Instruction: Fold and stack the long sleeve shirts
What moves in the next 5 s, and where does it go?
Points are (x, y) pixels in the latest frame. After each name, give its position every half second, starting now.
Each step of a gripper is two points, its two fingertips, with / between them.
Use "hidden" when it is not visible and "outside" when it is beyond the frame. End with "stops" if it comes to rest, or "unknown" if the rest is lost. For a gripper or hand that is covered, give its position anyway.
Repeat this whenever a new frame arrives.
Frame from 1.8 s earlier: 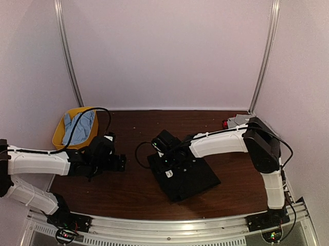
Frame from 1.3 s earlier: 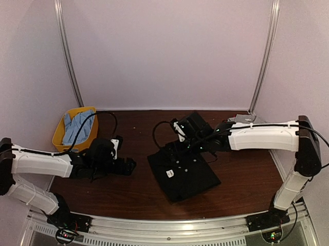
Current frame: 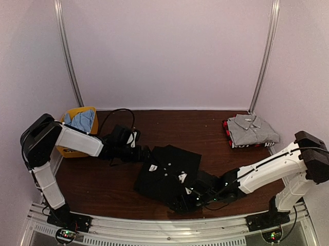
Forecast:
black button-up shirt: (168, 174) (164, 175) (164, 175) (166, 176) (171, 180) (161, 184) stops
gray button-up shirt: (251, 131) (251, 131) (251, 131) (251, 131) (251, 131) (251, 131) (251, 131) (251, 131) (243, 137) (231, 145) (222, 150)
red and black plaid shirt: (248, 134) (248, 134) (248, 134) (248, 134) (248, 134) (248, 134) (248, 134) (248, 134) (240, 139) (228, 147) (218, 151)
robot's left gripper: (138, 157)/(153, 156) (117, 143)/(134, 143) (120, 171)/(135, 170) (125, 183)/(134, 181) (126, 182)/(135, 180) (127, 168)/(136, 166) (112, 155)/(125, 153) (110, 147)/(127, 147) (110, 148)/(126, 147) (107, 161)/(123, 161) (115, 172)/(128, 172)
robot's right gripper: (169, 207)/(184, 200) (170, 185)/(188, 178) (175, 152)/(190, 148) (177, 160)/(183, 158) (197, 174)/(197, 174) (179, 186)/(185, 188) (204, 142)/(218, 147) (237, 116)/(250, 120) (232, 136)/(244, 139) (202, 152)/(215, 154) (185, 159)/(201, 160)

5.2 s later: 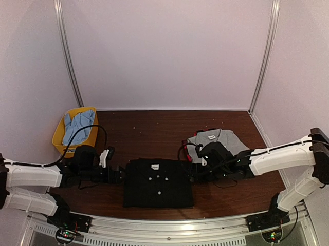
black button-up shirt: (158, 183) (158, 183) (166, 166) (175, 143) (214, 142) (219, 147) stops
robot's left gripper: (119, 175)/(131, 175) (129, 182)/(135, 181) (134, 181)/(134, 181) (149, 144)/(150, 144) (192, 143)/(193, 143) (198, 151)/(198, 151) (188, 156)/(196, 157) (164, 125)/(176, 127) (105, 112)/(125, 113) (82, 109)/(102, 111) (82, 111)/(102, 114)
robot's right gripper: (183, 174)/(198, 175) (177, 181)/(187, 182) (175, 180)/(175, 180) (196, 134)/(197, 134) (233, 134)/(233, 134) (237, 141)/(240, 141) (245, 128)/(255, 130) (248, 122)/(261, 126) (249, 116)/(265, 121) (253, 109)/(269, 113) (255, 108)/(272, 112)

